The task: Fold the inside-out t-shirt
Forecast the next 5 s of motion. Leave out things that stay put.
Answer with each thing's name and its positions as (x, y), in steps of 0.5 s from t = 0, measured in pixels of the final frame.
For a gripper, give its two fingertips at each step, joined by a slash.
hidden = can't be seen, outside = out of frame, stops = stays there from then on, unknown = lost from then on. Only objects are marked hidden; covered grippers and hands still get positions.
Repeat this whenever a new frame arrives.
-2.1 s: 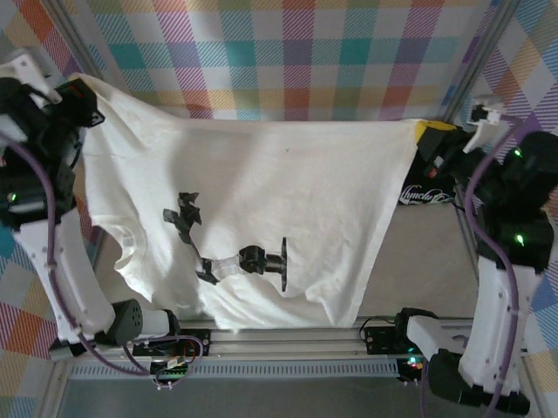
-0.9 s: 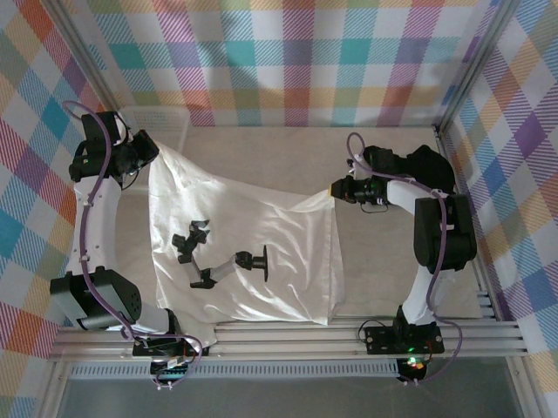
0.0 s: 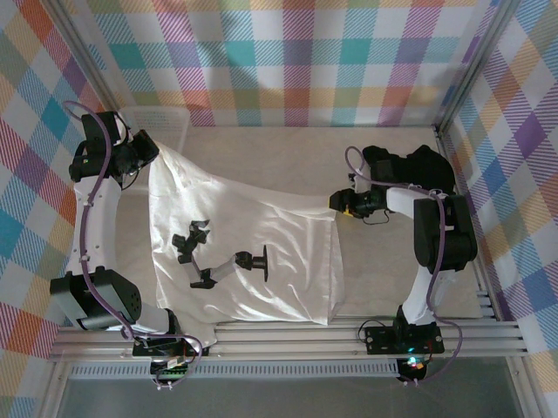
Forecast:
white t-shirt: (237, 249) (237, 249) (237, 249) (237, 249) (236, 234) (233, 195) (228, 158) (220, 123) (224, 125) (244, 179) (263, 193)
robot's left gripper: (153, 148)/(154, 148) (153, 148)/(154, 148) (154, 149)/(155, 149) (155, 149)/(155, 149) (149, 142)/(149, 142) (68, 94)/(69, 94) (137, 90)/(137, 89) (102, 27)/(102, 27) (63, 52)/(64, 52) (94, 28)/(94, 27) (189, 100)/(196, 97)
robot's right gripper: (329, 205)/(339, 210) (327, 214)/(337, 217) (325, 219)/(334, 221) (327, 217)/(330, 218) (351, 178)/(352, 178) (429, 132)/(430, 132) (383, 114)/(383, 114) (396, 48)/(397, 48) (425, 109)/(426, 109) (423, 88)/(424, 88) (355, 90)/(359, 90)

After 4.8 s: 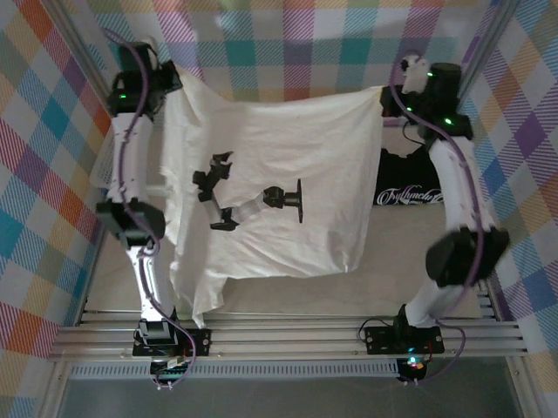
white t-shirt: (263, 188) (262, 200) (262, 200) (262, 200) (263, 200) (264, 200) (264, 200) (264, 200) (262, 199) (260, 199) (257, 200)
robot's left gripper: (171, 72)/(171, 72) (188, 114)/(203, 106) (234, 194)/(249, 188) (220, 241)/(236, 235) (217, 247)/(233, 241) (217, 246)/(234, 240) (218, 246)/(234, 240) (219, 247)/(235, 241) (215, 249)/(233, 242) (196, 274)/(213, 264) (191, 301)/(206, 292)
robot's right gripper: (382, 91)/(383, 91) (346, 128)/(356, 129) (360, 228)/(373, 232) (361, 234)/(370, 237) (371, 228)/(373, 229) (372, 225)/(383, 227) (371, 234)/(385, 239) (376, 237)/(380, 239) (375, 225)/(375, 225) (370, 215)/(371, 215) (368, 208)/(368, 208)

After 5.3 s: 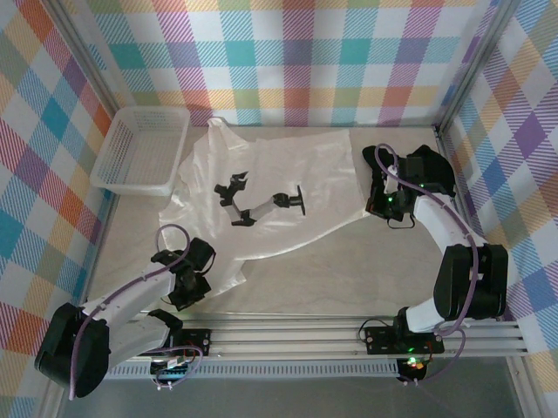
white t-shirt: (255, 201) (250, 186) (236, 170) (250, 215) (245, 218) (240, 222) (238, 223) (250, 215) (263, 207) (270, 202) (270, 202)
robot's left gripper: (194, 300)/(195, 299) (185, 185)/(185, 185) (23, 123)/(23, 123) (116, 58)/(116, 57) (122, 59)/(122, 59) (15, 95)/(16, 95) (60, 69)/(60, 69) (182, 98)/(184, 97) (202, 136)/(219, 128) (216, 214)/(233, 204) (213, 233)/(231, 223)
robot's right gripper: (368, 208)/(368, 208) (379, 169)/(379, 170) (459, 129)/(460, 129) (419, 88)/(420, 88) (408, 82)/(409, 82) (472, 113)/(473, 113) (463, 108)/(464, 107) (373, 105)/(373, 105) (348, 150)/(358, 151) (375, 235)/(388, 239) (377, 242)/(388, 247)

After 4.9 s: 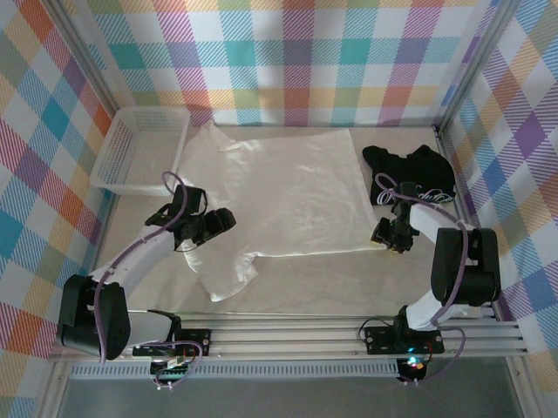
white t-shirt: (270, 202) (270, 202) (270, 202) (270, 203) (271, 204) (272, 208) (272, 206) (271, 200) (270, 194) (269, 191) (269, 189)
robot's left gripper: (214, 232)/(232, 222) (206, 243)/(225, 233) (203, 292)/(218, 285) (209, 297)/(218, 293) (212, 294)/(212, 294) (203, 287)/(203, 286) (200, 254)/(200, 254) (197, 232)/(197, 232) (193, 220)/(193, 220) (192, 206)/(192, 206) (186, 197)/(196, 189)
robot's right gripper: (377, 241)/(389, 247) (382, 242)/(382, 242) (382, 237)/(382, 237) (381, 236)/(382, 237) (382, 237)/(383, 237) (386, 248)/(387, 249) (386, 235)/(386, 236) (380, 218)/(380, 219) (372, 206)/(373, 206) (368, 199)/(369, 199) (361, 184)/(371, 187)

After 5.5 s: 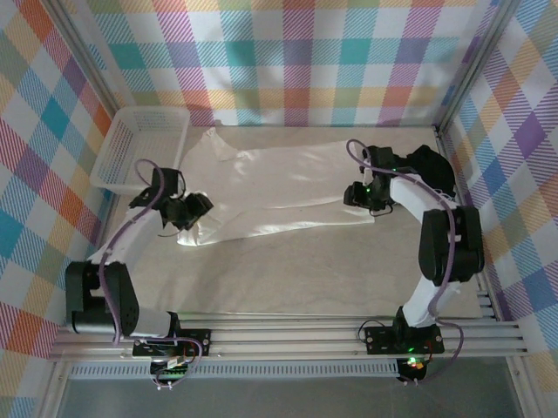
white t-shirt: (269, 187) (273, 195) (274, 205) stops
robot's left gripper: (199, 217)/(209, 208) (201, 240)/(209, 233) (193, 250)/(202, 241) (191, 254)/(197, 247) (192, 254)/(198, 248) (193, 253)/(198, 246) (191, 254)/(197, 247) (191, 255)/(196, 248) (190, 255)/(196, 248) (185, 258)/(194, 247) (205, 223)/(213, 216)
robot's right gripper: (349, 201)/(361, 204) (357, 219)/(365, 221) (341, 222)/(353, 220) (235, 241)/(243, 227) (231, 232)/(234, 227) (260, 201)/(266, 198) (223, 216)/(230, 211) (220, 213)/(226, 211) (203, 198)/(206, 197) (226, 199)/(233, 198) (270, 216)/(278, 214)

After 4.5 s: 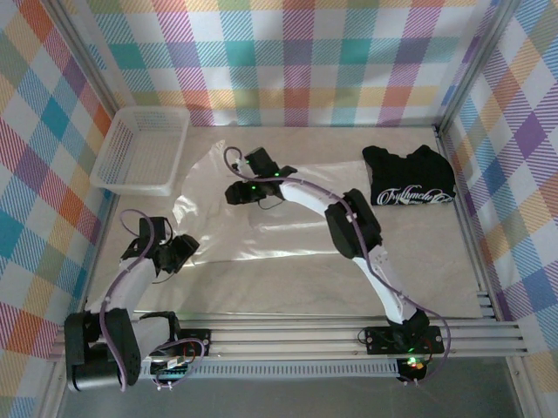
white t-shirt: (273, 209) (273, 209) (274, 209) (274, 209) (274, 209) (275, 209) (275, 209) (275, 209) (275, 210) (277, 222) (278, 230)
robot's left gripper: (185, 258)/(194, 247) (206, 222)/(214, 216) (206, 216)/(212, 212) (193, 206)/(199, 200) (207, 203)/(215, 196) (199, 199)/(207, 193) (195, 225)/(207, 216) (180, 251)/(195, 239) (195, 245)/(208, 235) (190, 258)/(203, 246) (192, 247)/(204, 234)
robot's right gripper: (226, 200)/(234, 198) (271, 217)/(278, 215) (299, 238)/(301, 237) (300, 238)/(301, 238) (300, 238)/(301, 238) (299, 237)/(304, 237) (335, 228)/(350, 230) (368, 244)/(384, 251) (334, 227)/(347, 231) (344, 246)/(354, 250) (343, 236)/(356, 241)

